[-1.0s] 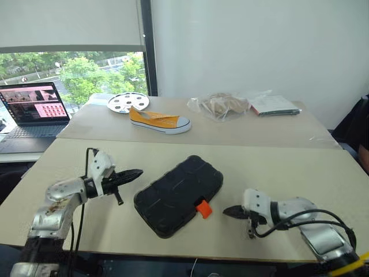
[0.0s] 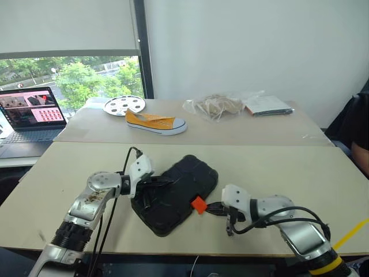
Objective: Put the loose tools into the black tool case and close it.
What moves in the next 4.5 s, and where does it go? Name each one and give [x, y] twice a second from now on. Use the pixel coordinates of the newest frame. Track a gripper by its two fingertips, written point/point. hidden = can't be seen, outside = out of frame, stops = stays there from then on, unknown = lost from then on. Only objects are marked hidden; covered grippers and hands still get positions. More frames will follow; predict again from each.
right gripper: [204, 209]/[205, 207] [204, 205]/[204, 203] [210, 215]/[210, 213] [201, 211]/[201, 208] [195, 209]/[196, 207] [197, 205]/[198, 203] [202, 208]/[202, 206] [199, 207]/[200, 205] stops

